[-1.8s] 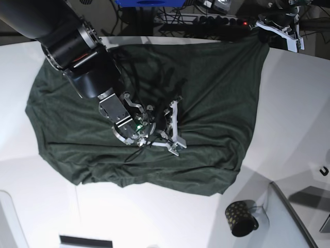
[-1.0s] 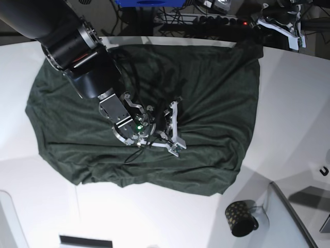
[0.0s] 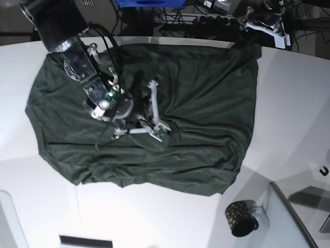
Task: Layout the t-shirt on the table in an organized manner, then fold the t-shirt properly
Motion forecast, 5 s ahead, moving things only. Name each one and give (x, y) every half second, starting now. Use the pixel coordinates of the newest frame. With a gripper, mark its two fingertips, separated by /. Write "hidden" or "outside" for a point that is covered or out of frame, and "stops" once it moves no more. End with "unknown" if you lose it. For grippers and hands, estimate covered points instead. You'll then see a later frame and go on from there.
robot's left gripper: (253, 37)/(240, 43) (253, 44)/(240, 50) (246, 44)/(246, 44) (254, 55)/(253, 55) (257, 57)/(257, 57) (262, 59)/(261, 59) (262, 59)/(261, 59) (268, 60)/(267, 60) (266, 58)/(266, 58) (267, 56)/(266, 57) (267, 55)/(266, 55)
robot's right gripper: (161, 115)/(161, 115) (152, 108)/(152, 108) (147, 103)/(147, 103) (62, 117)/(51, 117) (38, 93)/(25, 86) (53, 102)/(40, 96) (57, 101)/(48, 97) (53, 85)/(52, 85) (49, 63)/(32, 60) (66, 61)/(49, 60) (85, 48)/(66, 50)

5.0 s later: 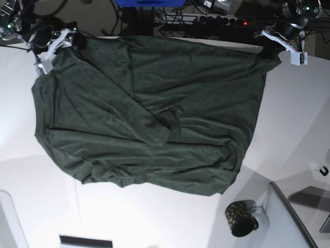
dark green t-shirt: (150, 113) (150, 113) (151, 113) (148, 129) (140, 153) (136, 199) (141, 220) (139, 186) (143, 139) (143, 132) (143, 128)
robot's left gripper: (267, 55)/(266, 55) (267, 55)/(266, 55) (265, 65)/(264, 64) (272, 77)/(271, 77) (262, 171)/(261, 170) (256, 247)/(255, 247) outside (264, 207)/(264, 207) (259, 104)/(258, 104) (259, 72)/(258, 71) (255, 63)/(255, 62)
robot's right gripper: (85, 48)/(66, 50) (83, 52)/(72, 53) (69, 64)/(68, 64) (53, 78)/(52, 78) (20, 165)/(19, 166) (26, 239)/(25, 240) outside (13, 195)/(12, 196) (51, 101)/(50, 102) (49, 75)/(48, 75) (57, 75)/(56, 75)

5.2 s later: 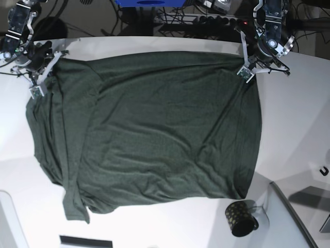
dark green t-shirt: (143, 128) (143, 127) (143, 126) (143, 126) (143, 126) (143, 125) (141, 123) stops
robot's left gripper: (255, 60)/(255, 59) (260, 64)/(256, 61) (289, 68)/(273, 58) (267, 85)/(267, 85) (262, 80)/(262, 80) (265, 78)/(265, 78) (270, 81)/(270, 81) (245, 89)/(245, 89) (254, 77)/(254, 77) (270, 91)/(270, 91) (241, 77)/(241, 77)
robot's right gripper: (58, 75)/(57, 75) (57, 72)/(45, 76) (30, 85)/(14, 87) (22, 110)/(19, 110) (39, 113)/(39, 113) (45, 102)/(45, 102) (37, 98)/(37, 98) stops

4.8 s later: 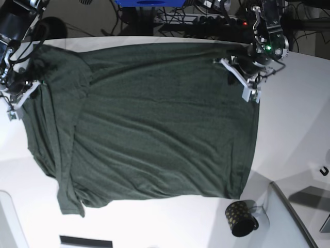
robot's left gripper: (231, 82)/(231, 82) (246, 60)/(246, 60) (258, 70)/(258, 70) (254, 99)/(254, 99) (253, 113)/(253, 113) (263, 113)/(262, 113) (265, 89)/(265, 89) (286, 55)/(272, 59) (271, 54)/(257, 56) (269, 52)/(250, 57) (256, 60)/(237, 64)
robot's right gripper: (37, 97)/(37, 97) (37, 97)/(37, 97) (37, 97)/(37, 97) (37, 97)/(37, 97) (42, 105)/(41, 105) (34, 105)/(34, 105) (27, 95)/(12, 95) (35, 74)/(18, 71) (44, 71)/(27, 67) (44, 71)/(27, 66) (38, 70)/(22, 65)

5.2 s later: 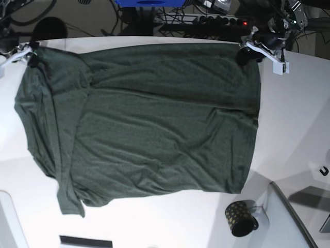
dark green t-shirt: (139, 120) (139, 119) (139, 118) (139, 114) (139, 114) (139, 115) (140, 126) stops
robot's left gripper: (251, 59)/(240, 61) (248, 56)/(248, 56) (252, 55)/(251, 55) (255, 53)/(254, 53) (256, 58)/(255, 58) (256, 65)/(255, 65) (254, 83)/(253, 83) (251, 85)/(250, 85) (251, 85)/(250, 85) (288, 84)/(268, 91) (306, 49)/(295, 53)
robot's right gripper: (36, 71)/(20, 65) (43, 70)/(30, 63) (39, 64)/(39, 64) (33, 57)/(32, 57) (36, 63)/(36, 63) (36, 70)/(36, 70) (38, 93)/(38, 93) (44, 98)/(43, 98) (52, 108)/(37, 107) (38, 97)/(22, 95) (42, 89)/(27, 85)

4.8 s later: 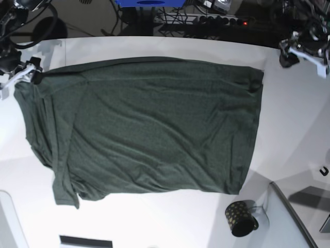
robot's left gripper: (303, 58)/(284, 65) (301, 48)/(301, 48) (301, 48)/(301, 48) (298, 45)/(297, 45) stops
robot's right gripper: (40, 87)/(25, 82) (44, 90)/(29, 85) (48, 90)/(34, 85) (41, 96)/(39, 95) (40, 109)/(37, 108) (43, 85)/(42, 85) (36, 79)/(35, 79) (37, 85)/(37, 84) (44, 87)/(44, 87) (49, 103)/(49, 103) (33, 116)/(33, 116)

